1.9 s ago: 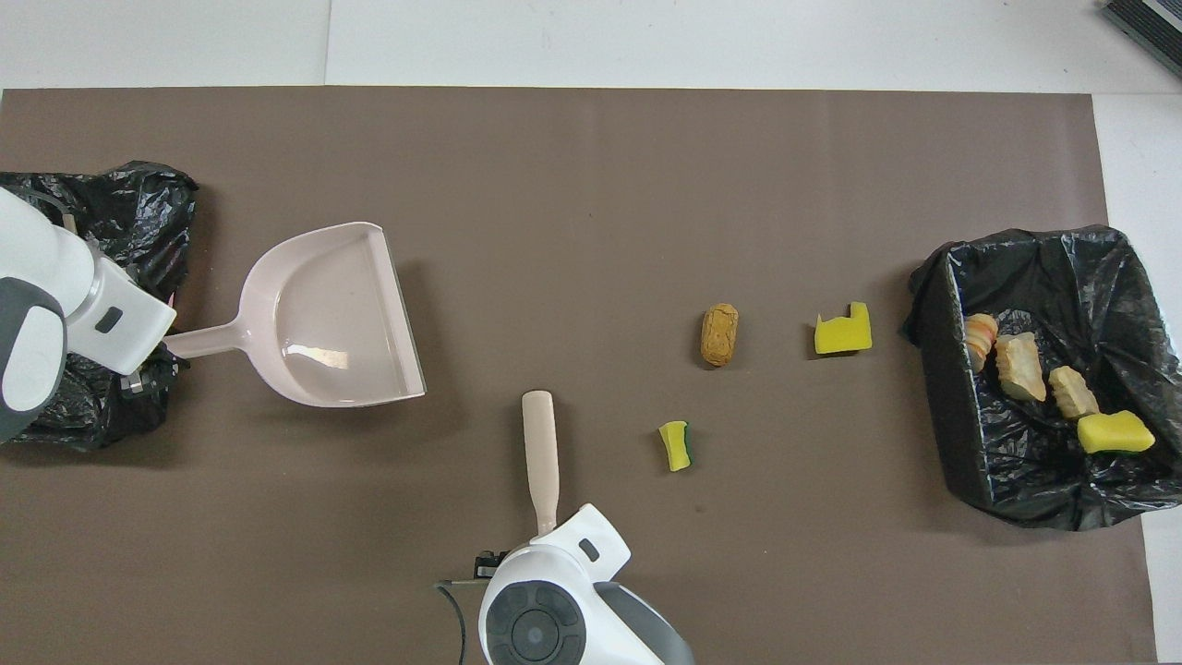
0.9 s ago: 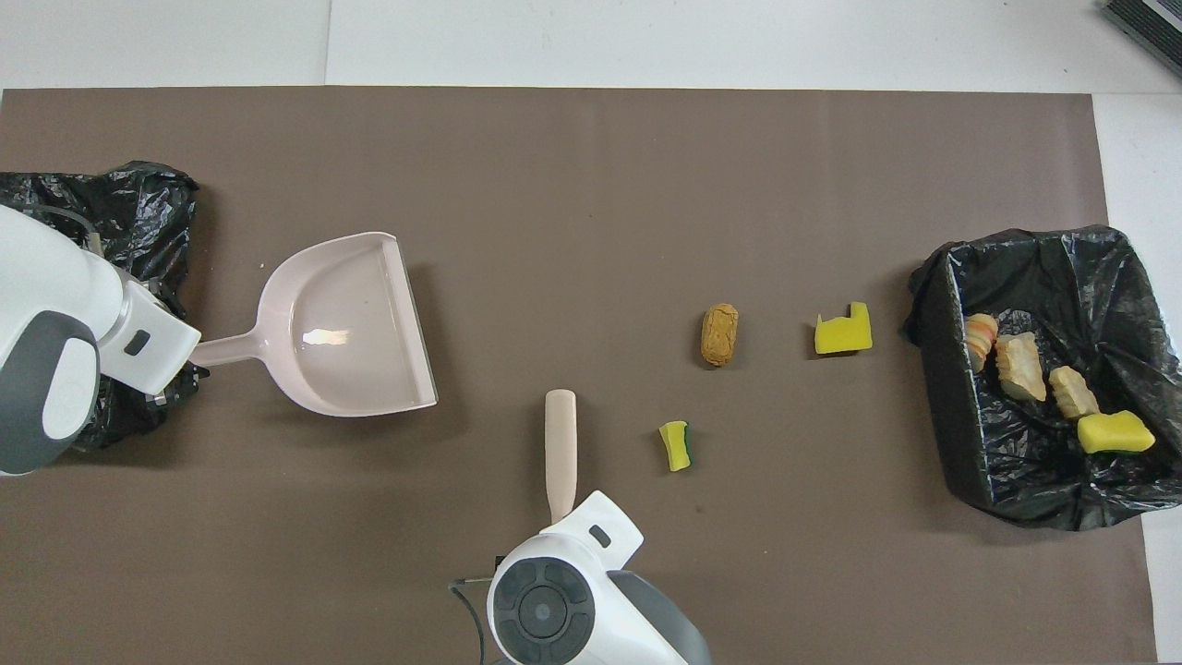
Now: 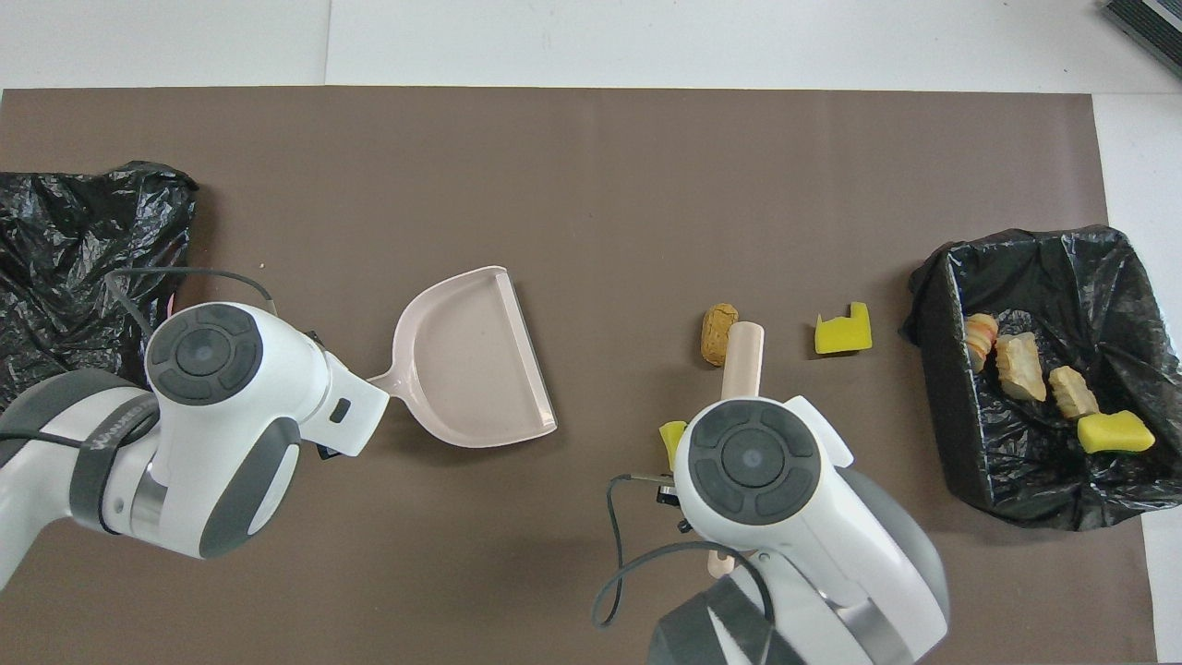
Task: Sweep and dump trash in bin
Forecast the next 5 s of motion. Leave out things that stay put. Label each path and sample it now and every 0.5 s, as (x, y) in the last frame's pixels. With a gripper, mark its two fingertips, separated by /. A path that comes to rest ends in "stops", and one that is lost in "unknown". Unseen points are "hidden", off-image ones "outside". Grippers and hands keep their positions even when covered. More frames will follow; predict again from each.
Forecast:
beige dustpan: (449, 366) (494, 384) (504, 390) (513, 395) (519, 400) (519, 401) (519, 401) (515, 409) (508, 423) (507, 432) (506, 436)
beige hand brush: (733, 449) (864, 396) (889, 385) (803, 400) (706, 428) (611, 441) (626, 423) (728, 369) (746, 337) (685, 368) (614, 417)
brown nugget: (718, 334) (718, 334) (718, 334) (708, 334) (661, 311) (655, 308) (654, 308) (654, 308) (645, 314) (615, 334) (563, 367)
notched yellow sponge piece: (844, 331) (844, 331) (844, 331) (748, 353) (656, 375) (567, 385) (519, 390) (515, 397) (508, 411) (508, 419) (501, 429)
small yellow-green sponge piece: (676, 445) (676, 445) (676, 445) (676, 445) (674, 447) (655, 438) (645, 432) (645, 432) (645, 432) (645, 432) (625, 435)
robot's left gripper: (346, 412)/(340, 389) (394, 434)/(386, 411) (405, 442)/(398, 420) (416, 450)/(408, 428) (422, 455)/(414, 433) (422, 456)/(414, 434) (422, 456)/(414, 434) (422, 457)/(414, 434) (397, 473)/(392, 450) (402, 482)/(397, 459) (403, 483)/(398, 460)
robot's right gripper: (746, 507)/(723, 503) (871, 442)/(849, 437) (903, 433)/(883, 432) (828, 445)/(809, 449) (722, 480)/(703, 482) (594, 513)/(575, 511) (614, 488)/(594, 484) (765, 426)/(745, 428) (775, 365)/(757, 372) (713, 407)/(696, 414) (655, 464)/(637, 470)

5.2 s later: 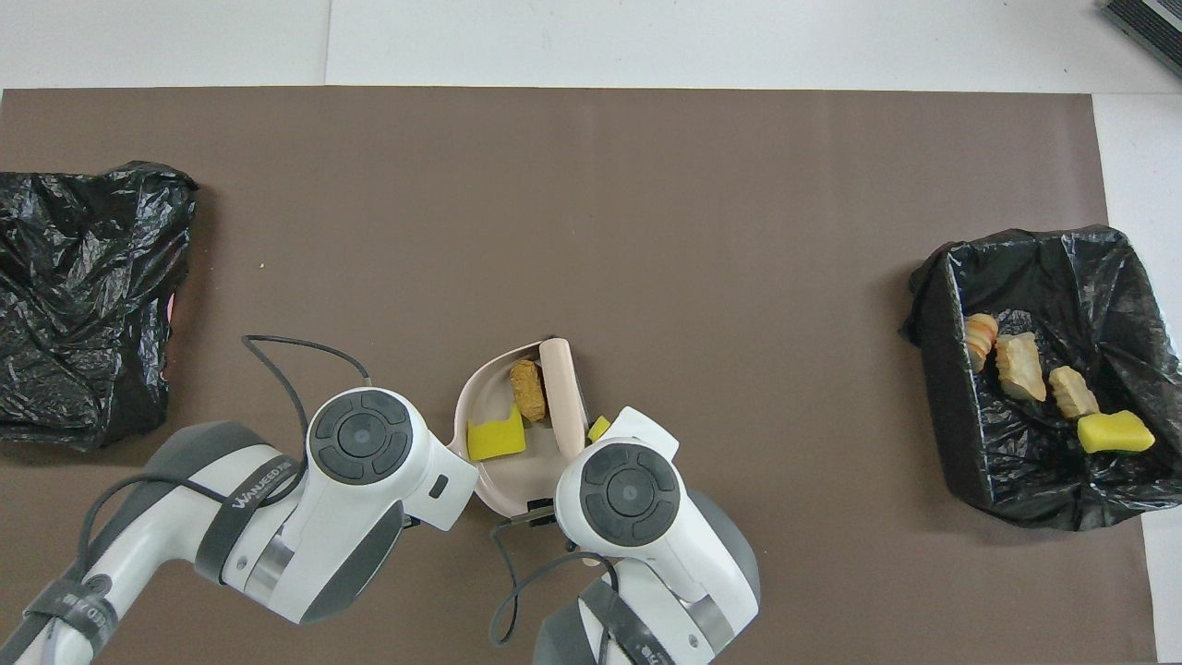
beige dustpan: (506, 436) (506, 436) (506, 436) (506, 436) (501, 418) (421, 383) (268, 351) (85, 346) (20, 326) (2, 342) hidden
beige hand brush: (574, 449) (620, 448) (655, 458) (597, 493) (610, 499) (609, 513) (578, 527) (550, 544) stops
brown nugget: (528, 390) (521, 390) (521, 390) (521, 390) (511, 372) (430, 336) (285, 300) (104, 286) (0, 262) hidden (65, 282)
notched yellow sponge piece: (495, 434) (497, 445) (497, 445) (497, 445) (491, 429) (411, 397) (257, 367) (65, 356) hidden hidden hidden
small yellow-green sponge piece: (606, 438) hidden (593, 457) (541, 477) (537, 457) (459, 423) (308, 397) (116, 393) (4, 381) hidden (2, 355)
robot's left gripper: (403, 483)/(398, 460) (403, 483)/(398, 460) (403, 483)/(398, 460) (403, 483)/(398, 460) (408, 473)/(401, 451) (339, 437)/(330, 414) (131, 409)/(125, 383) outside outside outside outside
robot's right gripper: (597, 500)/(578, 504) (647, 494)/(626, 495) (682, 512)/(663, 514) (603, 549)/(583, 549) (635, 546)/(614, 545) (639, 566)/(617, 567) (599, 583)/(578, 584) (561, 598)/(541, 600) (571, 603)/(546, 605) (619, 563)/(540, 566) (735, 448)/(646, 463)

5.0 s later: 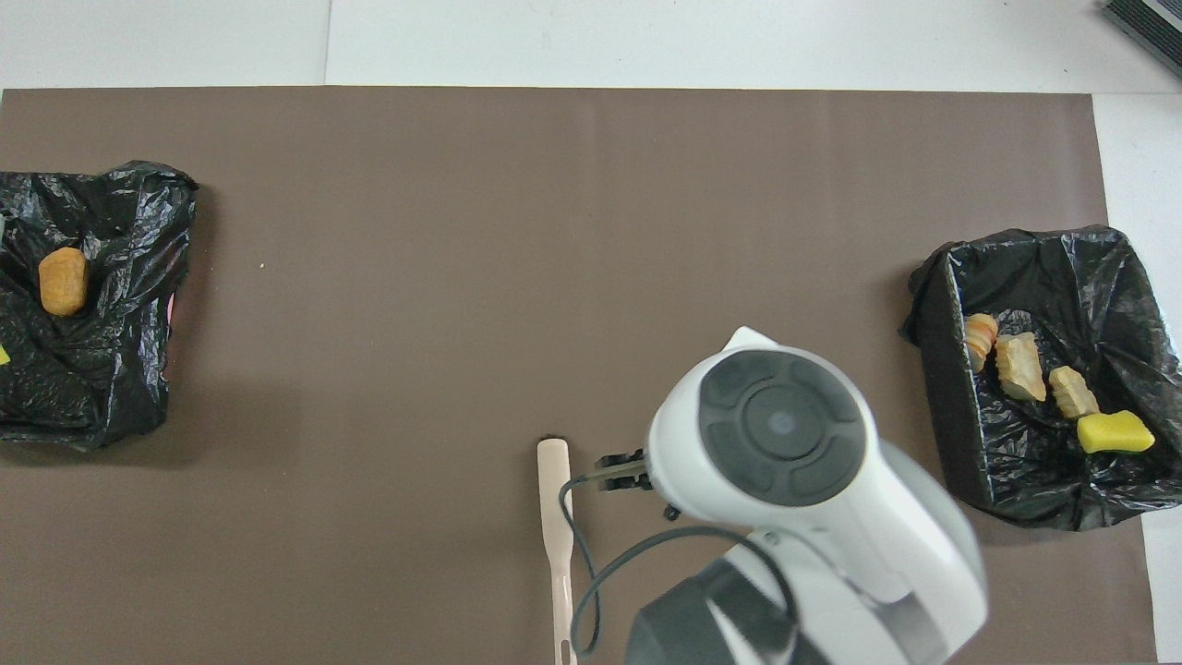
beige dustpan: hidden hidden hidden hidden (69, 195) (219, 176) (374, 184) (503, 232) (562, 253) (579, 269) (579, 278)
brown nugget: (63, 281) (88, 297) (92, 299) (92, 299) (92, 299) (92, 299) hidden (92, 299) stops
robot's left gripper: outside outside outside outside outside (138, 306)/(107, 291) (355, 320)/(325, 314) (492, 354)/(467, 348) (552, 360)/(528, 355) (565, 366)/(542, 363) (576, 373)/(554, 371)
robot's right gripper: (717, 463)/(628, 477) (917, 342)/(827, 357) (1070, 313)/(977, 307) (1127, 305)/(1030, 295) outside/(1082, 334) (1174, 337)/(1071, 326) (1165, 336)/(1062, 327) (1160, 332)/(1058, 325) (1158, 339)/(1056, 333) stops

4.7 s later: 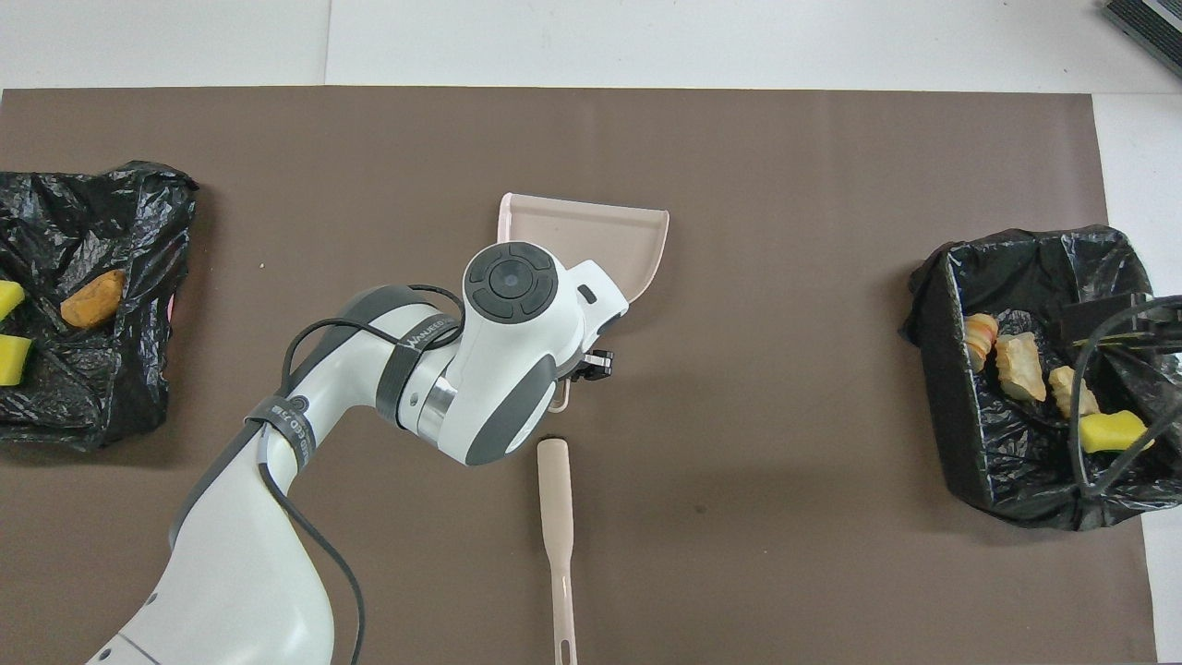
robot's left gripper: (573, 372)/(551, 370) (578, 373)/(555, 372) (591, 368)/(534, 365) (500, 309)/(427, 318) (337, 293)/(256, 298) (196, 322)/(102, 325) (139, 350)/(37, 353) (123, 349)/(21, 354) (134, 350)/(32, 353) (119, 350)/(14, 353) (106, 353)/(1, 357)

